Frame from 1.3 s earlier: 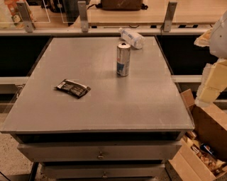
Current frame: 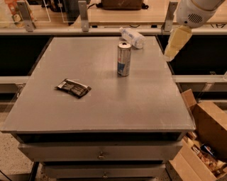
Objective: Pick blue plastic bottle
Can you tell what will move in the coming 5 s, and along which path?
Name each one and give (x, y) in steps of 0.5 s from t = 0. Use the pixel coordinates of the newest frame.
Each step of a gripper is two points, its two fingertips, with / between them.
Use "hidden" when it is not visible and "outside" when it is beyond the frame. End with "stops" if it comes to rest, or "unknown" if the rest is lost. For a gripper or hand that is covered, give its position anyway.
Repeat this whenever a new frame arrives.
robot gripper: (167, 59)/(175, 15) (162, 52)/(170, 15) (156, 44)/(166, 15) (140, 46)/(151, 22) (126, 43)/(137, 27) (125, 43)/(136, 27) (126, 43)/(137, 28) (127, 42)/(138, 28) (127, 40)/(137, 29) (126, 41)/(136, 31) (128, 42)/(135, 33)

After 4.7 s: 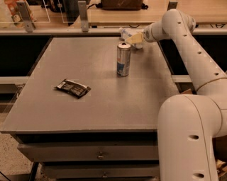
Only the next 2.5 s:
clear plastic bottle with blue label: (133, 38) (132, 38) (133, 37) (133, 35) (130, 29) (125, 21)
robot gripper: (126, 41)/(135, 31) (129, 42)/(135, 33) (131, 42)/(137, 34) (132, 39)/(137, 31) (131, 33)/(136, 26) (128, 26)/(134, 18)

